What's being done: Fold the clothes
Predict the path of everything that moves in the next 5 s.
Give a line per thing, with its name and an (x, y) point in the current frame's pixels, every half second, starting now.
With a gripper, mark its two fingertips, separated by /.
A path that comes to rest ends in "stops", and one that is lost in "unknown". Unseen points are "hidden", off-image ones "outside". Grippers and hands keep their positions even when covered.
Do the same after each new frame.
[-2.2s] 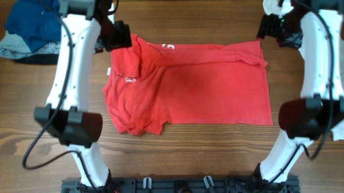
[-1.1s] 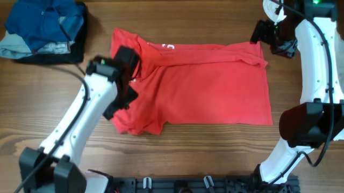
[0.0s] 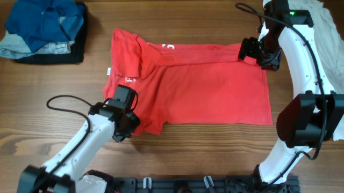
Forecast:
robot's left gripper: (125, 132)/(133, 124) (127, 133)/(134, 127) (125, 133)/(130, 128) (121, 116)/(121, 116) (121, 107)/(121, 107) (121, 107)/(121, 107) (121, 107)/(121, 107) (117, 105)/(117, 105) (110, 111)/(110, 111) (123, 111)/(123, 111) (119, 107)/(119, 107)
robot's right gripper: (239, 60)/(261, 67) (238, 74)/(258, 81) (235, 98)/(254, 108) (236, 107)/(254, 117) (241, 111)/(256, 121) (259, 120)/(271, 129) (259, 120)/(260, 120) (261, 105)/(261, 106) (275, 99)/(275, 99) (268, 95)/(268, 95) (253, 115)/(269, 126)

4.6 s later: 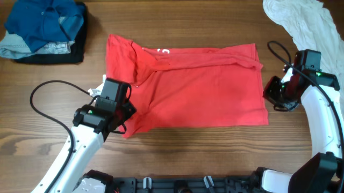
red T-shirt with white lettering: (182, 87) (181, 87) (181, 88) (181, 88) (180, 91) (179, 91) (178, 82) (181, 75) (180, 75) (179, 79) (178, 83)
robot's left gripper: (124, 110)/(124, 110) (119, 107)/(119, 107) (119, 106)/(119, 106) (119, 106)/(119, 106) (114, 108)/(114, 108) (111, 121)/(111, 121) (125, 91)/(125, 91) (115, 63)/(115, 63) (117, 63)/(117, 63) (121, 66)/(121, 66) (112, 103)/(112, 103)
robot's right gripper: (265, 96)/(268, 98) (253, 116)/(269, 128) (253, 116)/(268, 126) (259, 116)/(259, 116) (264, 107)/(264, 107) (266, 106)/(266, 106) (255, 79)/(256, 79) (266, 62)/(266, 62) (264, 62)/(264, 62) (264, 56)/(264, 56) (266, 84)/(266, 84)

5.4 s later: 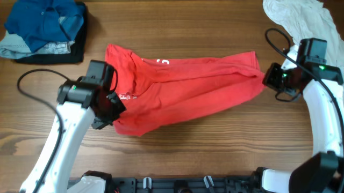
red T-shirt with white lettering: (174, 89) (171, 89) (170, 88) (168, 88) (168, 88) (168, 88) (168, 88) (170, 85) (174, 81) (177, 79) (178, 79)
robot's left gripper: (114, 116)/(114, 116) (122, 114)/(122, 114) (109, 120)/(134, 107) (140, 133)/(167, 127) (133, 140)/(155, 135) (130, 133)/(147, 127) (142, 129)/(144, 128) (139, 121)/(139, 121) (133, 84)/(133, 84) (138, 68)/(139, 67) (121, 67)/(145, 62)
robot's right gripper: (265, 79)/(265, 80) (243, 64)/(243, 65) (243, 60)/(243, 60) (243, 61)/(243, 61) (243, 60)/(243, 60) (243, 60)/(243, 60) (243, 60)/(243, 60) (243, 64)/(243, 64) (246, 71)/(246, 72) (246, 68)/(246, 68) (248, 64)/(248, 64)

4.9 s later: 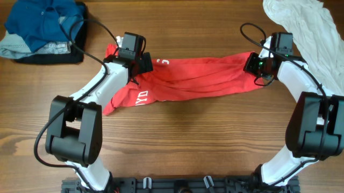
red T-shirt with white lettering: (177, 79) (179, 78) (179, 78) (180, 78) (184, 77) (188, 77) (186, 77) (178, 78) stops
robot's left gripper: (122, 67)/(146, 62) (121, 68)/(144, 62) (120, 67)/(144, 62) (114, 60)/(139, 54) (111, 62)/(136, 56) (107, 62)/(133, 55) (104, 64)/(129, 57) stops
robot's right gripper: (246, 67)/(247, 67) (257, 61)/(258, 61) (253, 56)/(272, 64) (249, 65)/(267, 68) (246, 67)/(259, 69) (270, 66)/(271, 67) (236, 60)/(237, 60) (200, 63)/(201, 63) (194, 65)/(211, 62) (196, 67)/(210, 66) (198, 60)/(199, 60)

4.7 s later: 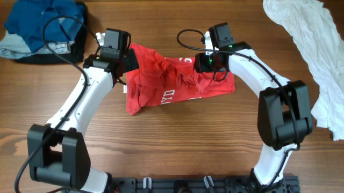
robot's left gripper: (103, 66)/(129, 59) (103, 67)/(129, 60) (103, 67)/(129, 60) (103, 67)/(129, 60) (103, 69)/(129, 62) (103, 69)/(129, 62) (103, 69)/(129, 62) (104, 68)/(130, 62) (110, 79)/(130, 72) (120, 81)/(137, 77) (139, 81)/(150, 80)
robot's right gripper: (195, 66)/(207, 65) (190, 55)/(191, 55) (174, 58)/(195, 56) (185, 81)/(196, 79) (192, 82)/(199, 81) (195, 85)/(195, 85) (180, 92)/(180, 92) (171, 88)/(192, 81) (193, 62)/(216, 59) stops

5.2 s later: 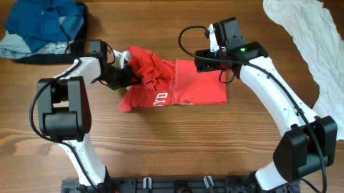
red T-shirt with white lettering: (172, 81) (152, 83) (159, 81) (167, 80) (170, 79) (170, 80) (170, 80) (170, 80) (170, 80) (170, 79) (172, 75)
robot's left gripper: (140, 82)/(140, 82) (118, 80)/(119, 80) (109, 70)/(110, 70) (158, 69)/(158, 69) (176, 70)/(176, 70) (176, 64)/(199, 68) (153, 35)/(179, 35) (84, 38)/(107, 23) (72, 43)/(93, 26) (74, 45)/(95, 28) (74, 47)/(96, 31)
robot's right gripper: (196, 61)/(218, 58) (199, 68)/(199, 68) (190, 83)/(190, 83) (188, 83)/(188, 83) (190, 74)/(190, 74) (234, 27)/(234, 27) (232, 27)/(232, 28) (168, 61)/(175, 55) (158, 73)/(167, 62) (165, 66)/(166, 66) (192, 47)/(195, 46)

